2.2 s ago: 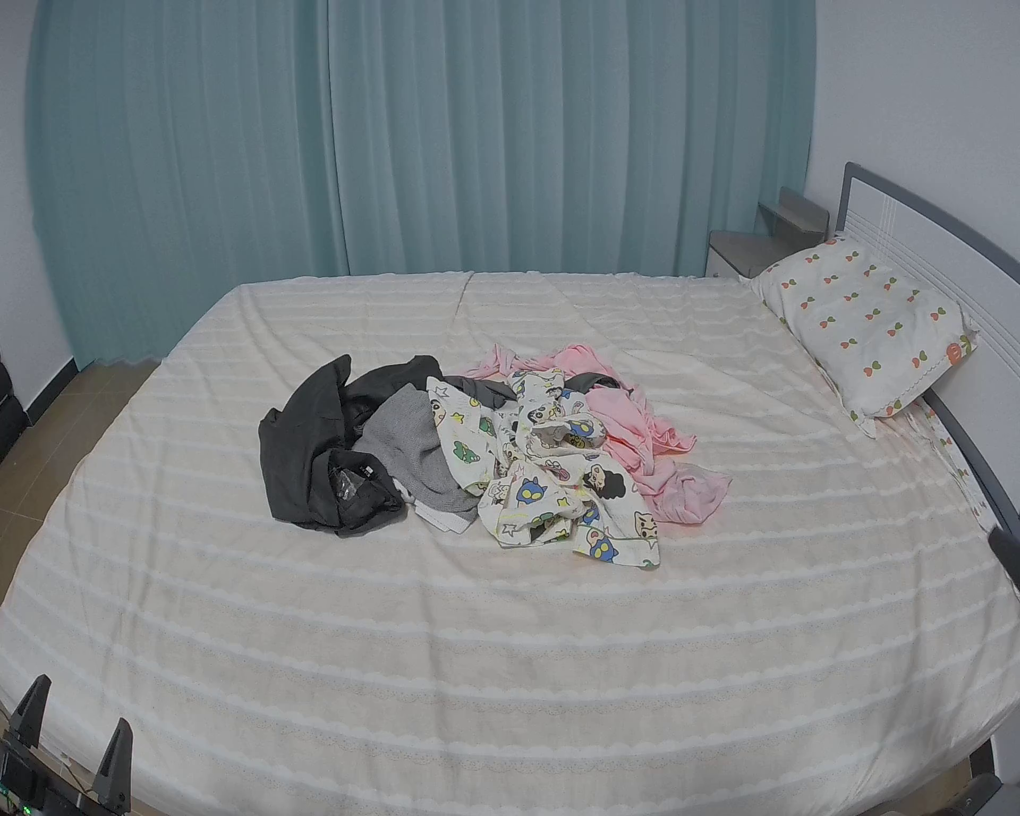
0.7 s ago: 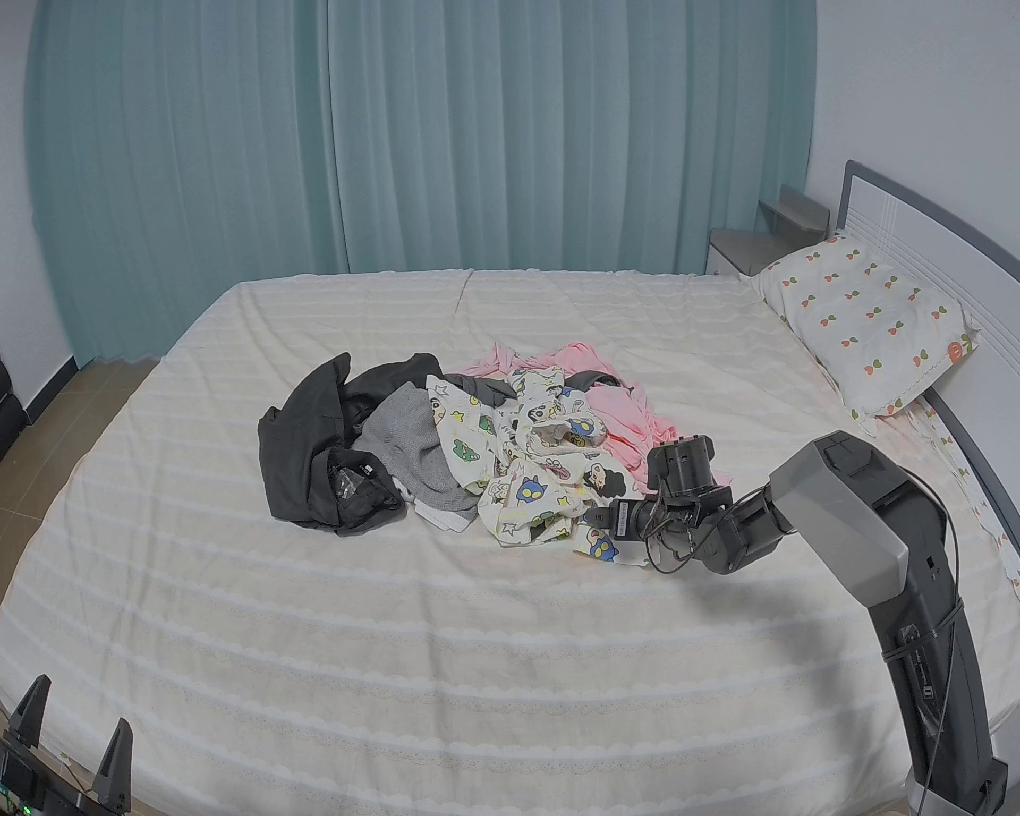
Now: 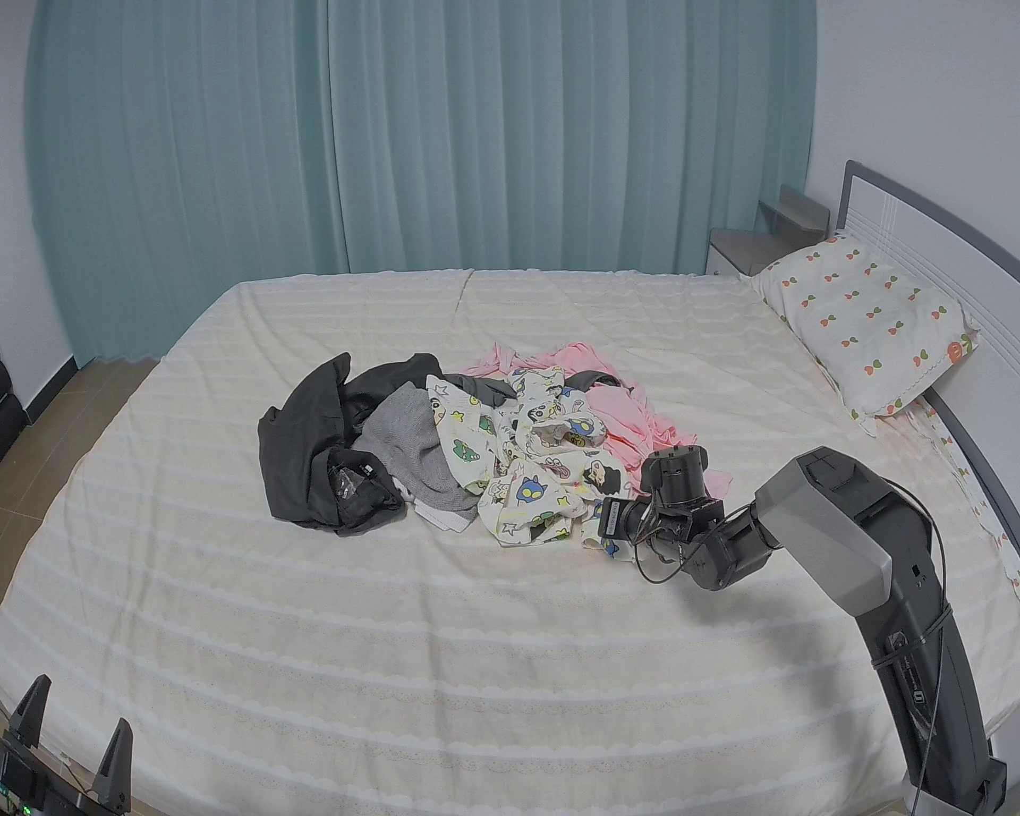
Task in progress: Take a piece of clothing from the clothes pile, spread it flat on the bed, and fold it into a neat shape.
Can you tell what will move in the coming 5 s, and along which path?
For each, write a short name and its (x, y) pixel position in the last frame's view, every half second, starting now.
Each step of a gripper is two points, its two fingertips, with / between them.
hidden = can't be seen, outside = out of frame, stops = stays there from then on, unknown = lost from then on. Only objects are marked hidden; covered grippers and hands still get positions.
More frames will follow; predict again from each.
white cartoon-print pajama shirt: (539, 469) (543, 474) (547, 480) (556, 504) (567, 519) (578, 532) (587, 546) (592, 558) (592, 561) (600, 550) (611, 545)
robot's left gripper: (50, 680)/(124, 721) (49, 680)/(124, 721) (50, 679)/(124, 721) (51, 677)/(125, 722) (73, 597)/(140, 667) (265, 598)/(335, 665) (423, 604)/(501, 659) (470, 608)/(552, 642) (461, 577)/(547, 588) (437, 582)/(520, 591) (473, 600)/(491, 601)
robot's right gripper: (611, 504)/(613, 505) (624, 535)/(627, 536) (636, 534)/(638, 535) (657, 583)/(658, 583) (661, 561)/(663, 561) (659, 459)/(661, 460) (644, 369)/(644, 370) (629, 371)/(629, 372) (626, 374)/(626, 375) (644, 346)/(644, 348) (668, 331)/(668, 333)

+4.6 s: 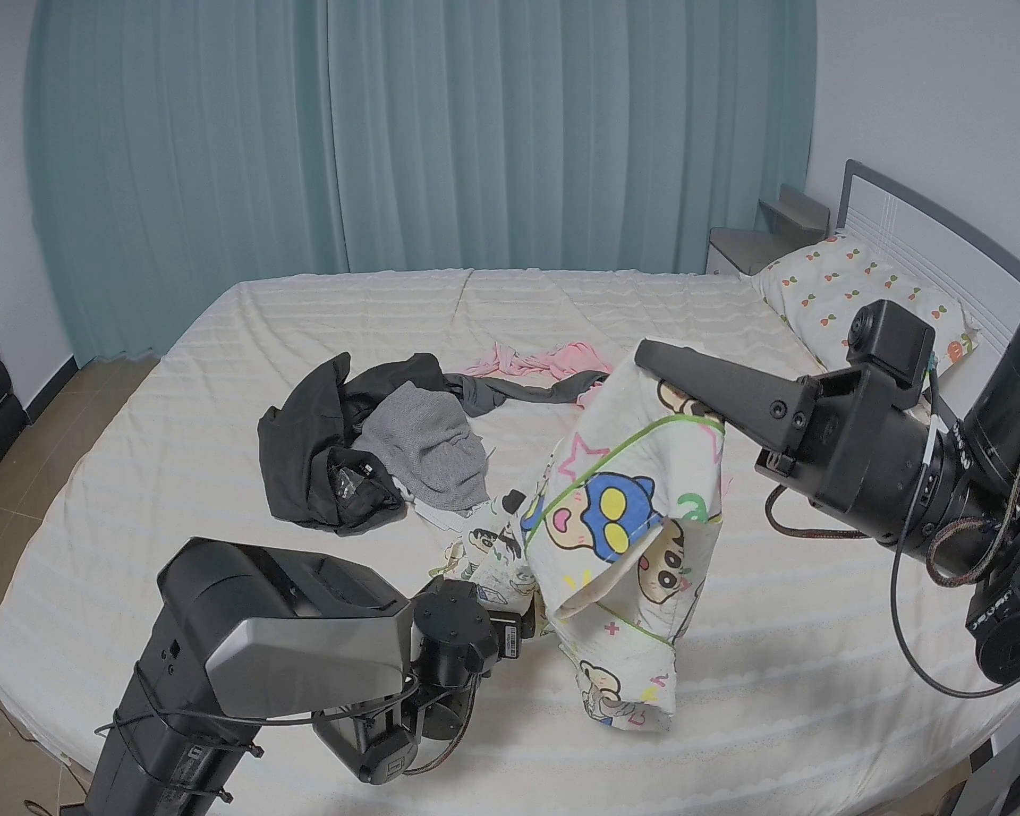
white cartoon-print pajama shirt: (602, 547) (614, 545) (640, 554) (602, 534) (580, 493) (563, 472) (560, 484) (560, 497) (557, 499) (545, 503) (526, 509)
robot's left gripper: (441, 580)/(523, 589) (472, 594)/(475, 594) (416, 580)/(420, 580) (345, 527)/(349, 526) (325, 348)/(329, 346) (305, 390)/(309, 389) (295, 404)/(299, 402) (302, 420)/(306, 418) (297, 414)/(301, 412) (274, 403)/(278, 401) (255, 393)/(258, 391)
robot's right gripper: (645, 346)/(645, 347) (680, 338)/(680, 339) (748, 347)/(748, 349) (788, 338)/(789, 340) (823, 244)/(824, 247) (831, 274)/(832, 277) (832, 279)/(833, 281) (833, 282)/(833, 284) (831, 284)/(832, 286) (816, 283)/(816, 285) (792, 291)/(792, 293)

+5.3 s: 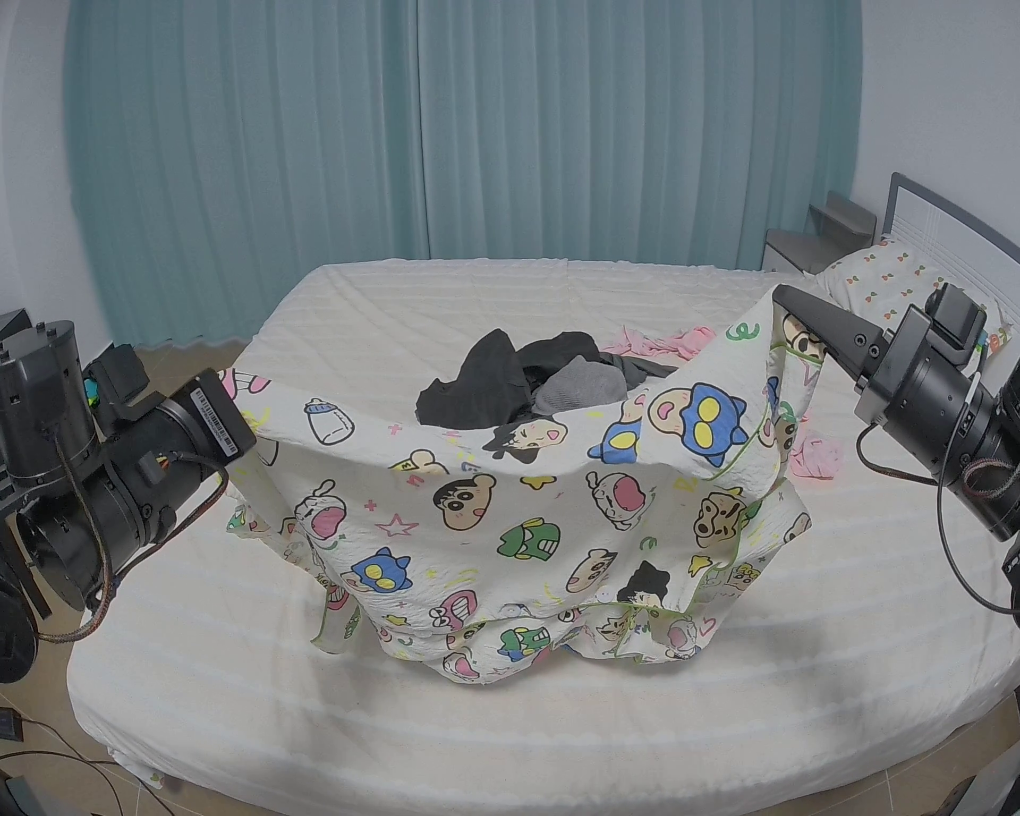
white cartoon-print pajama shirt: (520, 512) (515, 521) (536, 525) (542, 540) (540, 554) (539, 569) (537, 584) (532, 625) (518, 650) (512, 660) (512, 657)
robot's left gripper: (247, 393)/(251, 390) (238, 405)/(242, 403) (215, 413)/(218, 410) (173, 411)/(176, 408) (176, 450)/(179, 448) (244, 459)/(248, 457) (311, 433)/(315, 432) (356, 460)/(359, 459) (380, 503)/(384, 502) (323, 497)/(382, 472) (289, 507)/(345, 483)
robot's right gripper: (781, 291)/(782, 293) (786, 299)/(786, 302) (834, 320)/(834, 322) (921, 296)/(918, 298) (903, 324)/(901, 326) (821, 341)/(821, 342) (775, 355)/(777, 356) (714, 406)/(716, 407) (672, 473)/(678, 476) (666, 460)/(709, 485) (685, 499)/(728, 524)

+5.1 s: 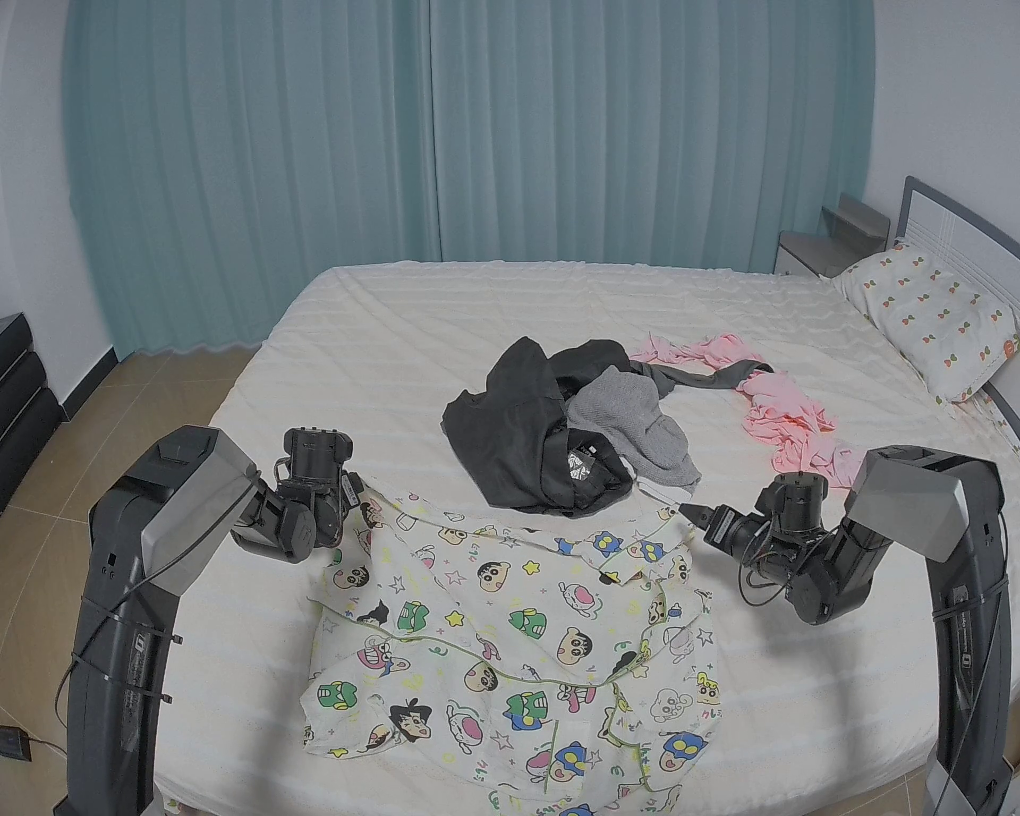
white cartoon-print pajama shirt: (512, 657) (512, 657) (512, 657) (512, 657) (524, 655) (539, 652) (548, 649) stops
robot's left gripper: (289, 504)/(345, 480) (304, 526)/(359, 498) (282, 552)/(335, 516) (262, 590)/(311, 548) (242, 593)/(294, 552) (249, 655)/(308, 628) (275, 669)/(338, 648) (298, 672)/(363, 661) (342, 667)/(345, 667) (321, 616)/(324, 616) (294, 617)/(348, 599)
robot's right gripper: (687, 515)/(730, 540) (694, 575)/(739, 589) (686, 636)/(734, 634) (681, 662)/(691, 661) (702, 643)/(703, 643) (772, 606)/(773, 606) (759, 598)/(803, 606) (735, 605)/(779, 615) (730, 611)/(773, 621) (734, 615)/(776, 626) (735, 620)/(777, 630)

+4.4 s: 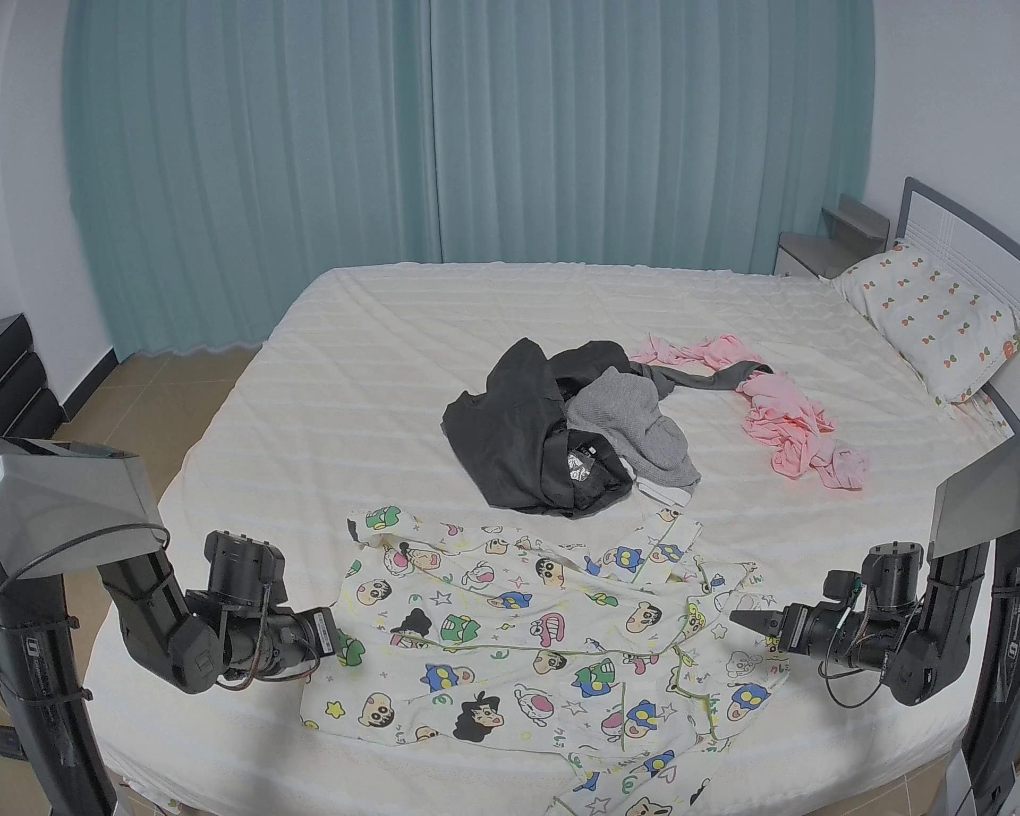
white cartoon-print pajama shirt: (553, 644) (550, 643) (548, 640) (547, 621) (548, 599) (548, 596) (549, 596) (550, 596) (557, 600) stops
robot's left gripper: (327, 628)/(330, 628) (304, 612)/(338, 601) (280, 660)/(338, 637) (276, 687)/(334, 664) (280, 687)/(340, 667) (285, 682)/(345, 660) (284, 680)/(343, 658) (280, 685)/(340, 663) (287, 675)/(347, 653) (307, 665)/(368, 646) (338, 653)/(348, 650)
robot's right gripper: (734, 614)/(776, 624) (734, 618)/(776, 628) (733, 647)/(777, 653) (706, 683)/(757, 683) (677, 714)/(733, 706) (629, 737)/(693, 724) (628, 716)/(670, 710) (672, 716)/(675, 716) (716, 739)/(719, 738) (728, 737)/(731, 736) (729, 737)/(732, 736)

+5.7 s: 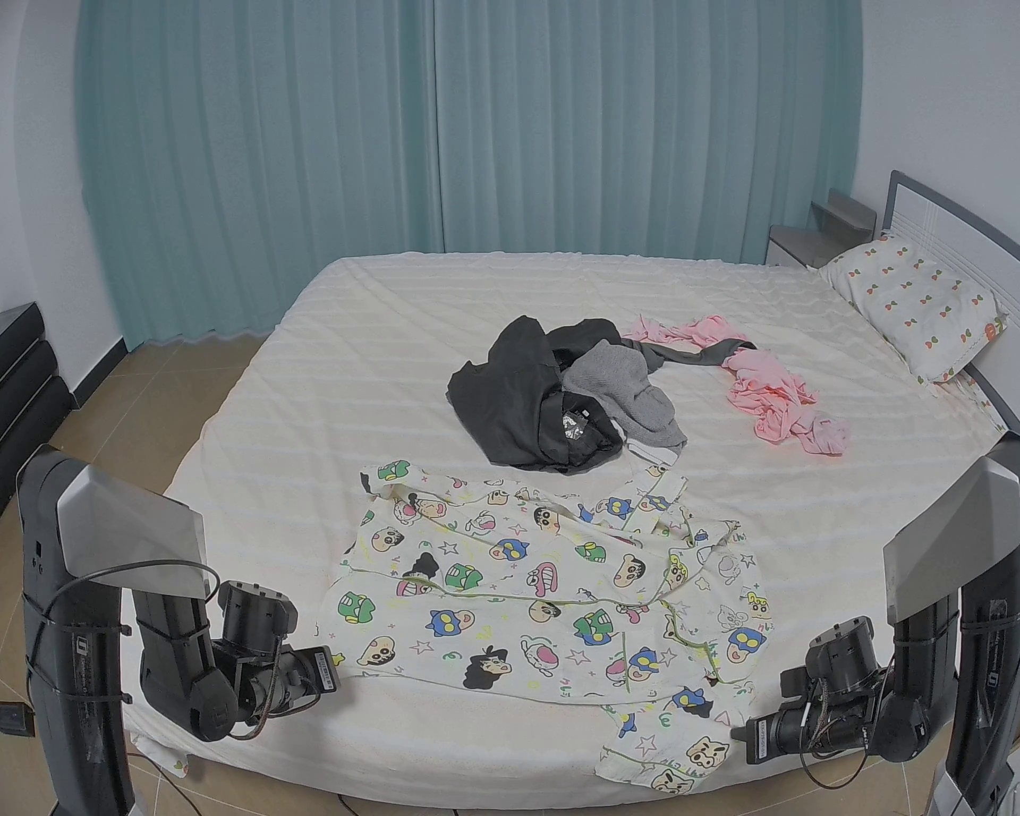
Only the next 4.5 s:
white cartoon-print pajama shirt: (559, 602) (555, 606) (553, 607) (553, 608) (553, 608) (552, 609) (550, 609) (549, 609) (542, 613) (540, 614)
robot's left gripper: (316, 665)/(318, 664) (304, 687)/(306, 687) (302, 686)/(304, 686) (302, 687)/(305, 687) (302, 691)/(304, 691) (298, 673)/(300, 672) (288, 647)/(290, 646) (279, 662)/(281, 662) (272, 694)/(290, 693) (246, 669)/(304, 650)
robot's right gripper: (735, 734)/(738, 733) (749, 743)/(752, 742) (716, 755)/(756, 739) (669, 746)/(729, 727) (695, 741)/(698, 740) (703, 710)/(705, 710) (711, 691)/(713, 691) (725, 720)/(727, 719) (721, 739)/(745, 732) (721, 693)/(772, 688)

